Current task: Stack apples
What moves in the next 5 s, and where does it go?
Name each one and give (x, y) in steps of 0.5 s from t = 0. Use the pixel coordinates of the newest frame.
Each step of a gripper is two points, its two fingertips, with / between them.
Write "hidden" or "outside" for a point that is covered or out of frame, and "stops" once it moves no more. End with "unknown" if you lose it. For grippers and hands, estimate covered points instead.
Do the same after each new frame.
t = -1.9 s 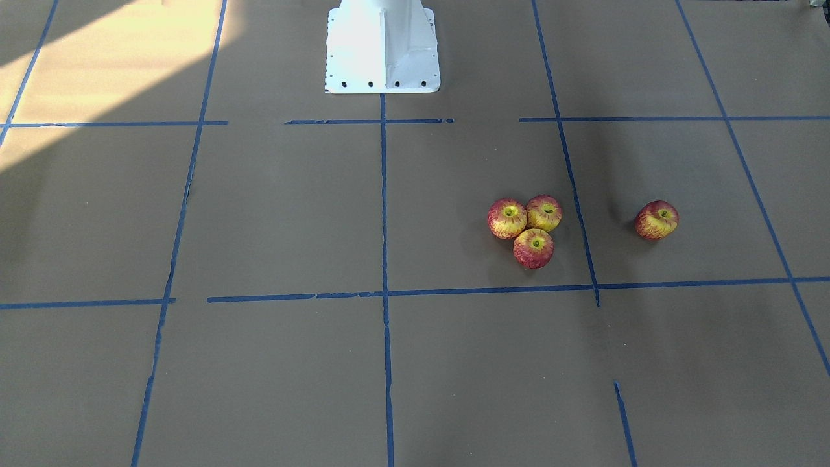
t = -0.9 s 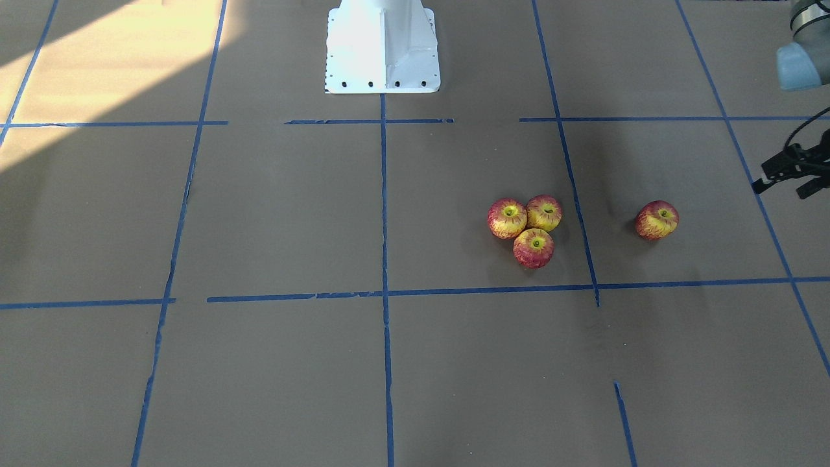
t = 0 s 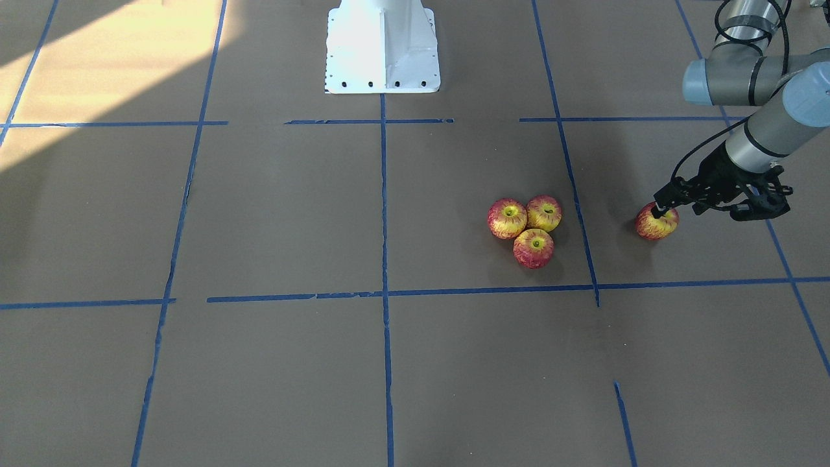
red-yellow apple: (656, 221) (656, 221) (656, 221) (645, 217) (630, 213) (614, 208) (584, 206) (552, 204) (538, 204) stops
robot's left gripper: (692, 212)/(654, 215) (689, 215)/(651, 218) (676, 215)/(638, 218) (670, 219)/(634, 222) (662, 218)/(632, 220) (633, 206)/(602, 209) (569, 199)/(537, 205) (550, 200)/(519, 205) (550, 201)/(518, 206) (552, 203)/(520, 208) (555, 208)/(523, 213)

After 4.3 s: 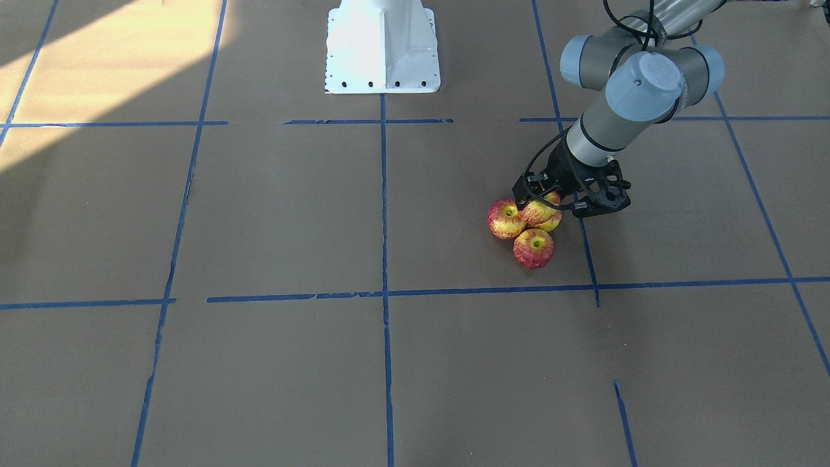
robot's left gripper: (551, 202)/(519, 207) (554, 206)/(522, 211) (554, 209)/(522, 214) (553, 211)/(521, 216) (554, 210)/(520, 216) (562, 208)/(521, 215) (631, 221)/(584, 225) (793, 223)/(735, 220) outside outside outside

